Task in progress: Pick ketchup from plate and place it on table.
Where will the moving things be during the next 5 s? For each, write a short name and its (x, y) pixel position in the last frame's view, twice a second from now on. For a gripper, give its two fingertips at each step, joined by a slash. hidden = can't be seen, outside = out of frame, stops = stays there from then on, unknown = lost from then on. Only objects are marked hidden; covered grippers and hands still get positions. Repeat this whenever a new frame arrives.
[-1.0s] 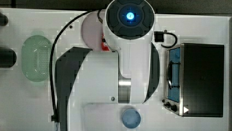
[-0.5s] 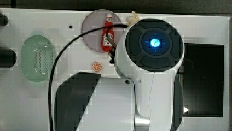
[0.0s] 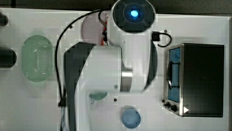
red ketchup bottle: (108, 34) hidden hidden hidden hidden hidden hidden hidden hidden (130, 54) (127, 66)
gripper: (128, 57)/(111, 42) (121, 54)/(105, 47) (118, 45)/(102, 43) (118, 40)/(103, 39) (116, 38)/(102, 37) (113, 36)/(103, 35) (113, 38)/(103, 38) (119, 30)/(106, 28) (134, 41)/(120, 39) (134, 65)/(122, 63) (129, 80)/(119, 77)

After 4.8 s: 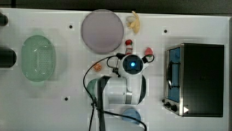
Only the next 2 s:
red ketchup bottle: (127, 66) hidden hidden (124, 73) (124, 73)
gripper: (131, 75)/(121, 72) (130, 81)/(116, 77) (134, 65)/(118, 60) (135, 46)/(119, 33) (134, 45)/(115, 29)

